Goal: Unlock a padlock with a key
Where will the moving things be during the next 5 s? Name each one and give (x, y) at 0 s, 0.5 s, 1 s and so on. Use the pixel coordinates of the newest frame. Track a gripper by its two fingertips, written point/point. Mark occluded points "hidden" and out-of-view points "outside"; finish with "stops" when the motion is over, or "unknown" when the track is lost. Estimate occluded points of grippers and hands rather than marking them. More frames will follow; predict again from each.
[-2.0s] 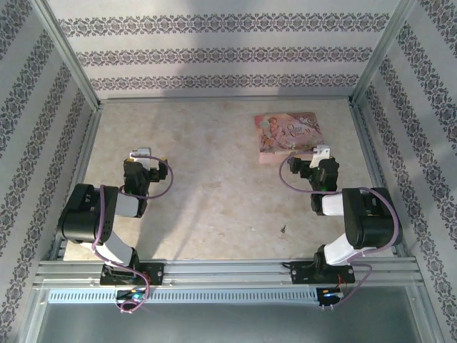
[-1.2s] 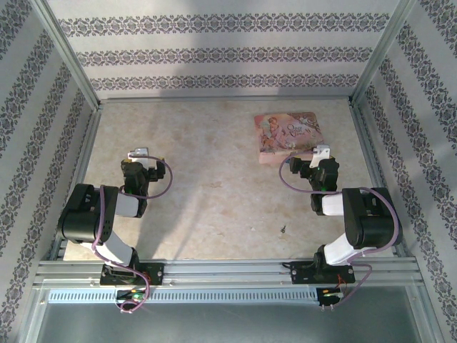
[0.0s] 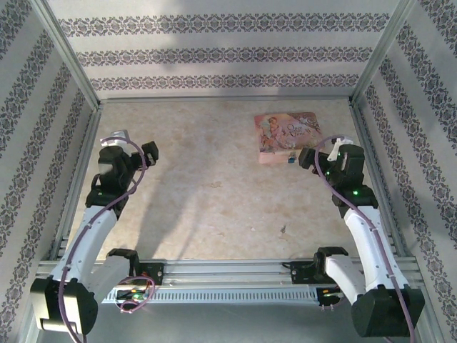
pink illustrated tin box: (289, 137) (289, 137) (289, 137) (289, 137) (288, 138) (285, 139) (277, 143) (257, 151) (239, 158) (233, 162) (231, 163)
small blue padlock: (291, 159) (290, 159) (290, 159) (291, 159) (288, 160) (283, 161) (274, 165) (252, 173) (234, 180) (226, 185) (225, 186)
robot's left gripper: (126, 148)/(151, 142) (166, 158)/(188, 154) (210, 151)/(231, 151) (240, 148)/(258, 146) (255, 141)/(273, 139) (260, 142)/(277, 140) (247, 142)/(266, 141) (227, 147)/(247, 145) (209, 153)/(229, 150) (201, 159)/(221, 156) (198, 157)/(219, 154)
robot's right gripper: (305, 151)/(330, 158) (306, 156)/(330, 164) (318, 141)/(338, 153) (316, 129)/(334, 141) (308, 128)/(325, 138) (302, 128)/(319, 137) (290, 139)/(307, 148) (268, 154)/(285, 161) (247, 166)/(266, 170) (240, 170)/(260, 173) (243, 170)/(264, 172)

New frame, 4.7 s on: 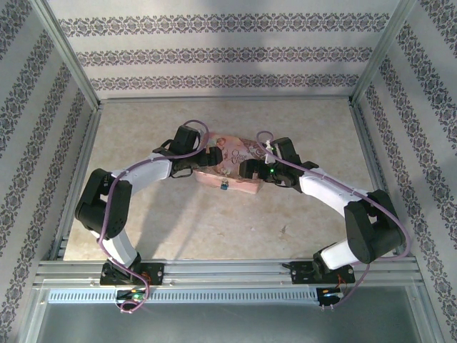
robot's left gripper: (201, 159)/(221, 155) (190, 153)/(211, 149) (165, 159)/(187, 154) (159, 173)/(180, 165) (159, 171)/(179, 163) (159, 172)/(179, 164) (158, 171)/(179, 163) (157, 171)/(178, 163) (157, 171)/(178, 163) (156, 171)/(178, 163) (153, 170)/(175, 162)
robot's right gripper: (240, 170)/(260, 173) (250, 166)/(272, 168) (268, 182)/(292, 184) (275, 220)/(292, 222) (275, 227)/(287, 228) (277, 229)/(287, 231) (280, 230)/(286, 231) (280, 231)/(288, 232) (282, 231)/(286, 232) (283, 231)/(284, 231) (282, 228)/(282, 228)

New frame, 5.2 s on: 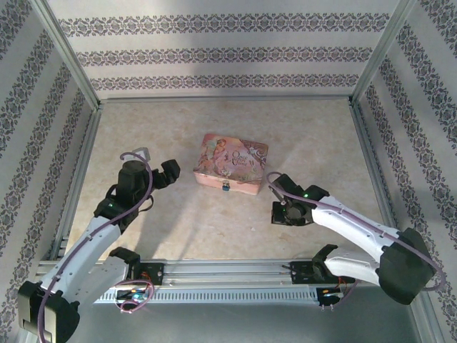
small metal key: hidden hidden hidden (233, 168) (224, 162) (210, 154) (198, 150) (198, 151) (199, 151) (200, 151) (202, 146)
robot's left gripper: (153, 169)/(175, 162) (174, 169)/(189, 162) (197, 163)/(207, 160) (209, 160)/(216, 156) (209, 157)/(207, 144) (212, 160)/(208, 145) (209, 152)/(204, 140) (206, 151)/(202, 143) (205, 150)/(202, 145) (202, 148)/(202, 148) (202, 144)/(202, 144)
robot's right gripper: (279, 219)/(280, 219) (266, 190)/(266, 190) (242, 174)/(242, 174) (237, 170)/(237, 170) (225, 165)/(225, 165) (206, 152)/(206, 152) (198, 151)/(199, 150) (198, 153)/(198, 152) (199, 152)/(199, 152) (201, 154)/(201, 154) (208, 157)/(212, 151)

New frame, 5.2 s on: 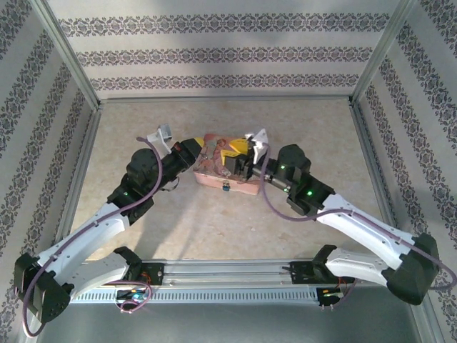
small metal key: (204, 142) (217, 154) (222, 161) (222, 161) (222, 161) (221, 161) (218, 164) (228, 173) (237, 177) (240, 174) (241, 172)
robot's left gripper: (203, 141)/(204, 140) (218, 148)/(218, 148) (226, 151)/(226, 151) (227, 150)/(227, 150) (227, 150)/(227, 150) (227, 150)/(227, 150) (222, 146)/(224, 148) (190, 143)/(202, 148) (172, 165)/(194, 170) (176, 181)/(197, 182) (191, 185)/(210, 183)
robot's right gripper: (221, 151)/(229, 144) (228, 163)/(233, 158) (219, 171)/(222, 166) (216, 170)/(218, 167) (216, 169)/(217, 167) (216, 167)/(217, 166) (217, 167)/(217, 167) (231, 175)/(231, 175) (238, 180)/(238, 180) (242, 177)/(242, 177) (244, 177)/(244, 177)

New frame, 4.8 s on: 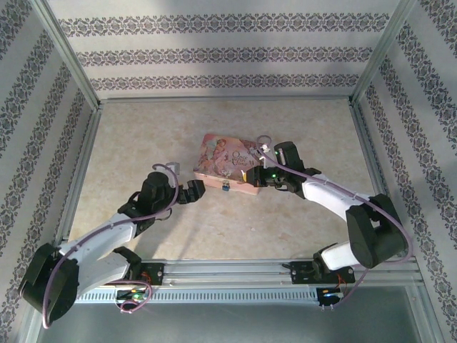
small metal key: (241, 172) (241, 172) (241, 171) (241, 170) (241, 170) (241, 170) (241, 170) (241, 170) (242, 170) (247, 172) (248, 189)
robot's left gripper: (185, 184)/(204, 183) (203, 180)/(219, 178) (213, 173)/(228, 171) (210, 170)/(226, 172) (217, 185)/(228, 189) (220, 183)/(231, 187) (224, 181)/(234, 185) (229, 182)/(236, 185) (230, 182)/(235, 183) (232, 180)/(235, 181) (236, 183)/(239, 183)
robot's right gripper: (244, 176)/(244, 176) (244, 177)/(244, 177) (243, 176)/(244, 176) (243, 175)/(243, 175) (243, 175)/(243, 175) (243, 175)/(243, 175) (243, 175)/(243, 175) (244, 175)/(244, 175) (243, 175)/(243, 175) (247, 172)/(247, 172) (251, 198)/(251, 198)

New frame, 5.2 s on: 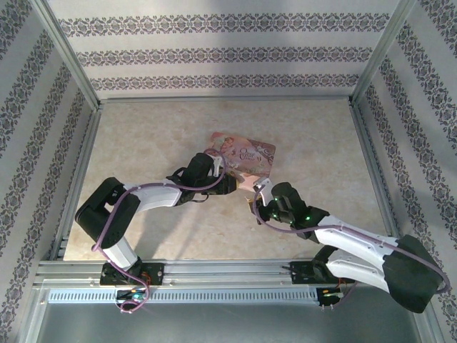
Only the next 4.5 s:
small metal key: (247, 199) (246, 195) (244, 191) (242, 188) (242, 187) (242, 187) (242, 187) stops
robot's right gripper: (249, 202)/(249, 202) (244, 201)/(245, 201) (243, 198)/(243, 198) (240, 193)/(240, 193) (240, 192)/(240, 192) (241, 194)/(242, 194) (242, 191)/(242, 191) (241, 190)/(241, 190) stops

